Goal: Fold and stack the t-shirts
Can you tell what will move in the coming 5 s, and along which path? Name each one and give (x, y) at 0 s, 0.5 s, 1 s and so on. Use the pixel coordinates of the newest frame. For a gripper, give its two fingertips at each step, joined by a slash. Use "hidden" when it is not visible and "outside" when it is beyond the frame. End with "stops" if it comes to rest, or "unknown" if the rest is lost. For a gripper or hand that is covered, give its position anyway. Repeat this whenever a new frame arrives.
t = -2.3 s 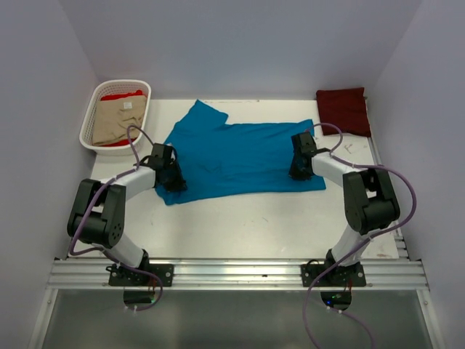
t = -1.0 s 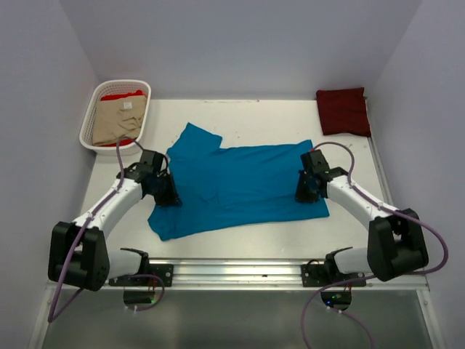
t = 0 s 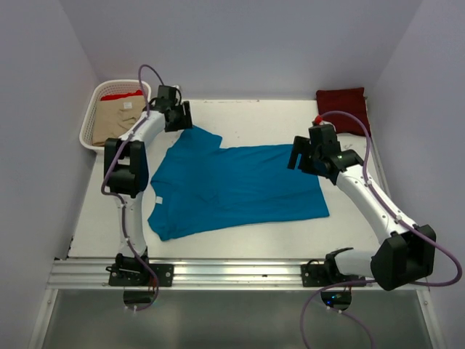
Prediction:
robot's left gripper: (178, 130)/(192, 127) (179, 123)/(193, 120) (185, 123)/(196, 121) (185, 126)/(194, 124) (189, 126)/(189, 126) (187, 131)/(187, 131) (187, 129)/(187, 129) (188, 130)/(188, 130) (188, 131)/(188, 131) (188, 135)/(188, 135) (188, 135)/(188, 135)
robot's right gripper: (290, 164)/(311, 169) (289, 170)/(311, 174) (291, 170)/(312, 174) (292, 171)/(313, 175) (303, 170)/(318, 174) (313, 158)/(334, 167) (301, 147)/(315, 153) (305, 136)/(318, 142) (311, 143)/(315, 145) stops

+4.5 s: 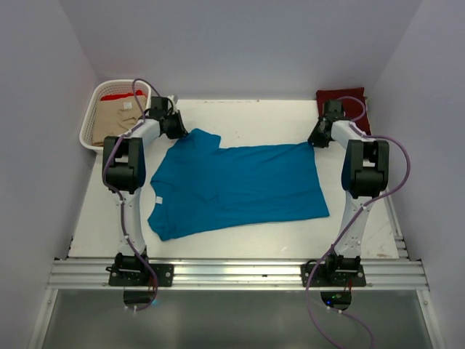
teal t-shirt: (232, 185) (232, 185) (235, 180) (237, 186) (239, 193) (240, 195) stops
robot's left gripper: (188, 135)/(188, 135) (188, 135)/(188, 135) (179, 119)/(179, 119) (176, 149)/(176, 149) (173, 163)/(173, 163) (169, 173)/(170, 173) (165, 178)/(165, 178) (164, 182)/(164, 182) (166, 195)/(166, 195) (157, 205)/(179, 196) (177, 183)/(178, 182)
robot's right gripper: (310, 143)/(314, 145) (312, 145)/(312, 145) (318, 130)/(318, 130) (319, 153)/(319, 153) (322, 159)/(322, 159) (323, 165)/(323, 165) (324, 166)/(324, 166) (325, 170)/(325, 170) (323, 175)/(325, 176) (320, 170)/(334, 178) (320, 165)/(320, 165)

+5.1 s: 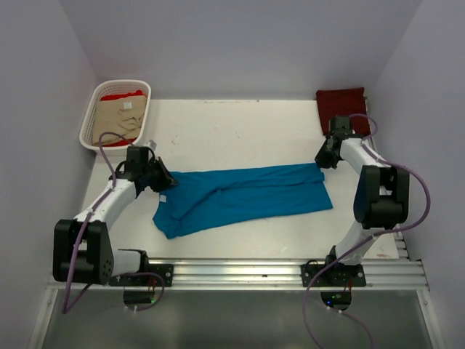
teal t-shirt: (240, 198) (238, 189) (237, 181) (235, 171) (232, 171) (233, 179) (231, 187) (227, 189) stops
robot's left gripper: (177, 183)/(178, 183) (179, 193)/(179, 193) (185, 173)/(185, 173) (193, 137)/(193, 137) (205, 127)/(206, 126) (217, 123)/(217, 122) (226, 122)/(227, 120) (227, 117)/(227, 115) (189, 63)/(196, 64) (195, 163)/(202, 163) (197, 183)/(202, 183)
robot's right gripper: (319, 165)/(319, 165) (315, 174)/(315, 174) (315, 177)/(315, 177) (305, 193)/(305, 193) (284, 212)/(284, 212) (267, 234)/(267, 234) (250, 256)/(250, 256) (235, 249)/(235, 249) (225, 209)/(245, 206) (248, 176)/(248, 176) (243, 166)/(243, 166)

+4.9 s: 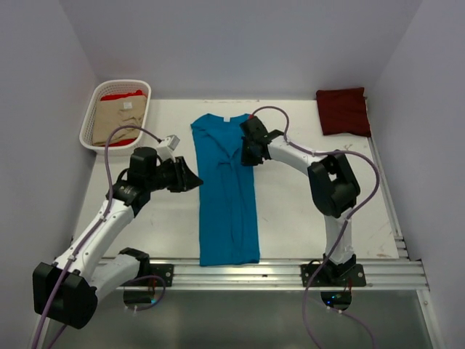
teal t-shirt: (227, 189) (227, 189) (227, 189) (225, 190) (222, 186) (222, 174) stops
robot's left gripper: (197, 182)/(202, 181) (197, 185)/(202, 185) (197, 191)/(201, 191) (198, 192)/(202, 192) (204, 192)/(208, 192) (230, 191)/(234, 191) (245, 182)/(245, 182) (233, 186)/(236, 187) (227, 191)/(237, 191) (222, 190)/(230, 191) (222, 190)/(224, 190)
robot's right gripper: (244, 165)/(244, 165) (235, 168)/(235, 168) (230, 172)/(230, 172) (222, 177)/(222, 177) (219, 171)/(219, 171) (226, 159)/(226, 159) stops

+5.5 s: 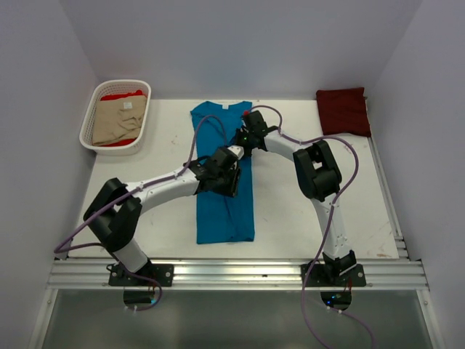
robot's left gripper: (227, 190)/(237, 193) (225, 201)/(236, 205) (227, 210)/(235, 213) (228, 212)/(228, 212) (217, 213)/(221, 214) (216, 208)/(227, 210) (231, 224)/(231, 224) (223, 233)/(223, 233) (229, 238)/(229, 238) (223, 205)/(243, 209) (232, 139)/(235, 139)
robot's right gripper: (229, 158)/(229, 158) (229, 158)/(229, 158) (229, 158)/(229, 158) (229, 158)/(229, 158) (229, 158)/(229, 158) (230, 157)/(230, 157) (230, 157)/(230, 157) (235, 158)/(235, 158) (229, 141)/(240, 144) (244, 119)/(253, 123) (260, 146)/(260, 146)

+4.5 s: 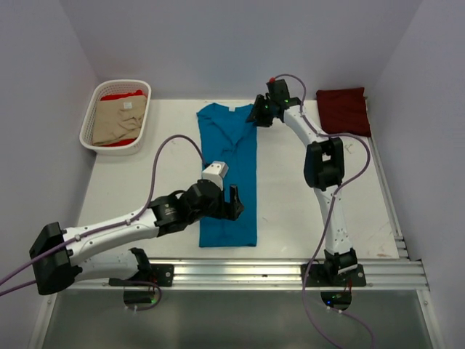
robot's left gripper: (222, 202)/(243, 206) (233, 134)/(236, 135) (242, 136)/(253, 138) (233, 135)/(248, 139) (232, 139)/(247, 143) (229, 137)/(244, 140) (231, 137)/(243, 140) (228, 134)/(239, 137) (236, 126)/(247, 130) (235, 137)/(244, 141) (232, 139)/(233, 139)
robot's right gripper: (247, 122)/(253, 125) (260, 145)/(260, 145) (260, 158)/(260, 158) (258, 162)/(258, 162) (254, 165)/(254, 165) (247, 162)/(247, 162) (247, 170)/(247, 170) stops

